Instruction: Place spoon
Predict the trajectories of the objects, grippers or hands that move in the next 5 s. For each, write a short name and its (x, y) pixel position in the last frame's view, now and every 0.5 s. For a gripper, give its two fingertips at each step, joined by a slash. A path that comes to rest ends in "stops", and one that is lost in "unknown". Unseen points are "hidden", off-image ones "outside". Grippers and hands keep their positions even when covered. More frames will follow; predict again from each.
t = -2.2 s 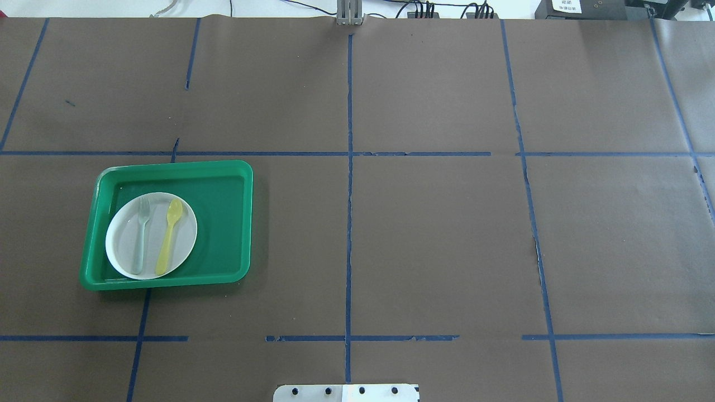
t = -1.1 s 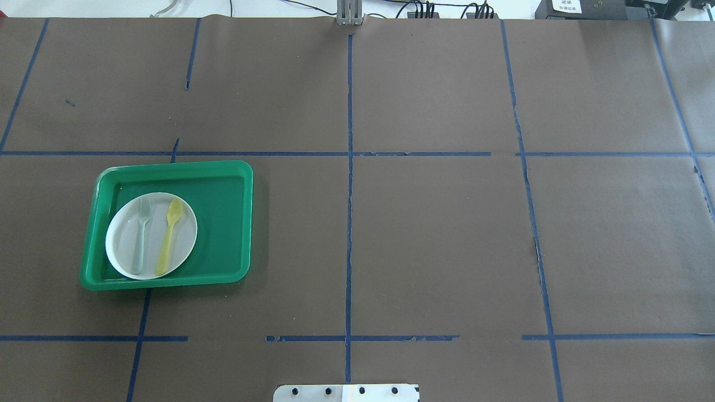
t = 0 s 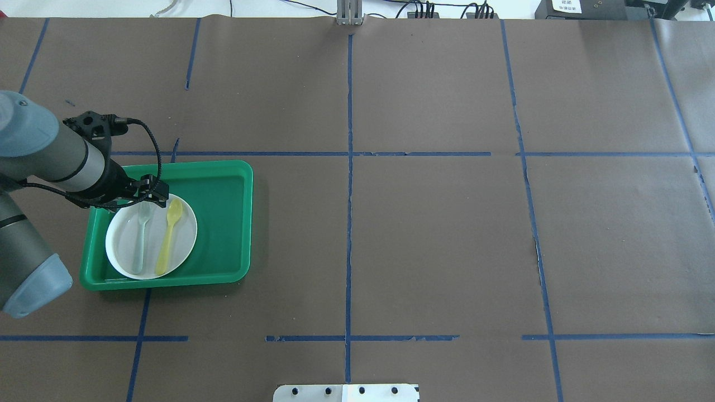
yellow plastic spoon: (169, 234) (169, 234) (169, 234) (169, 234) (168, 234) (168, 234) (163, 228) (158, 209) (178, 198) (205, 209) (223, 224)
robot's left gripper: (114, 207)/(160, 203) (139, 223)/(179, 220) (150, 230)/(179, 228) (154, 231)/(181, 229) (157, 233)/(182, 232) (163, 234)/(175, 233) (163, 229)/(169, 229) (147, 205)/(154, 205) (181, 196)/(188, 195) (207, 208)/(213, 207) (219, 224)/(226, 223)

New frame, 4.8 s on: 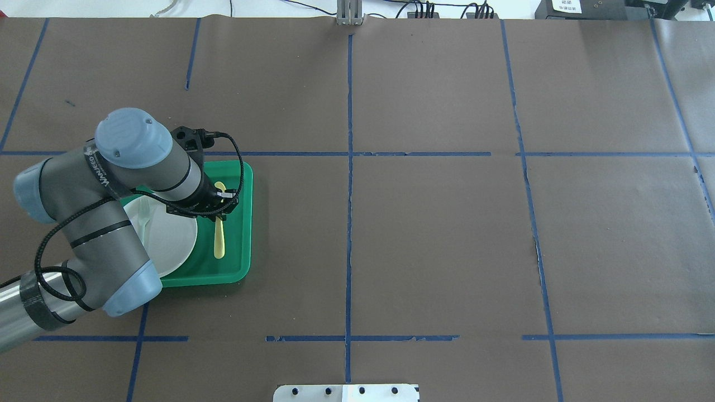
robot's left gripper: (215, 217)/(222, 217) (221, 228)/(228, 228) (210, 224)/(237, 222) (167, 173)/(214, 173) (84, 116)/(134, 126) outside outside outside outside outside outside

